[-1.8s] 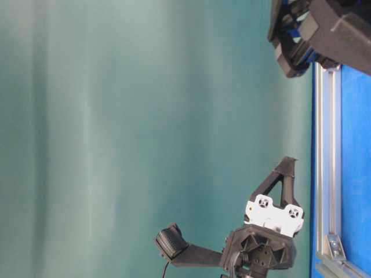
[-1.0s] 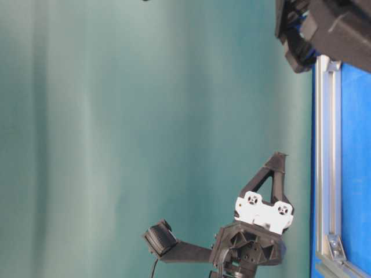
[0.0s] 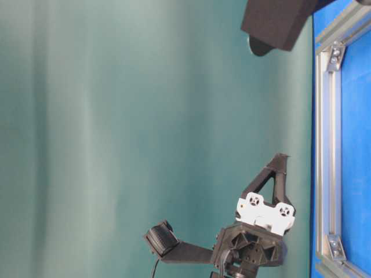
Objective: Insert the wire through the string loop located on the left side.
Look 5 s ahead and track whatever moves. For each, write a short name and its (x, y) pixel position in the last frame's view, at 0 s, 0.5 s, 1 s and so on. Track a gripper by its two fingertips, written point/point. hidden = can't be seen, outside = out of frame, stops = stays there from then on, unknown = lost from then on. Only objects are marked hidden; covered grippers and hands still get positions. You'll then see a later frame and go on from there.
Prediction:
left gripper: (285, 156)/(282, 155) (288, 158)/(284, 156) (288, 158)/(284, 156) (290, 163)/(287, 161) stops

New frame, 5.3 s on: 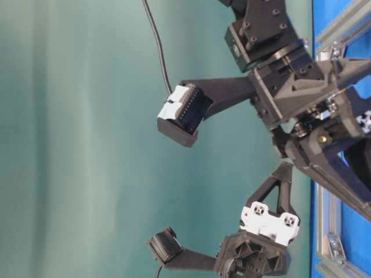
left gripper: (291, 164)/(288, 163) (291, 164)/(288, 163) (291, 164)/(288, 163) (291, 164)/(288, 163) (291, 164)/(288, 163) (291, 164)/(287, 163) (291, 164)/(287, 163) (290, 164)/(287, 163) (291, 174)/(288, 172) (297, 215)/(293, 214) (304, 261)/(299, 258)

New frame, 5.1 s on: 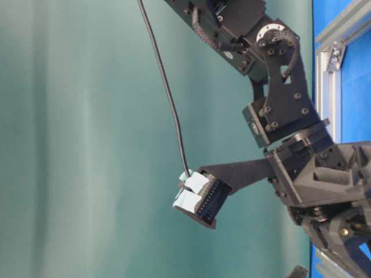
left gripper: (305, 269)/(300, 267) (314, 277)/(309, 274) outside outside outside outside outside outside outside outside outside

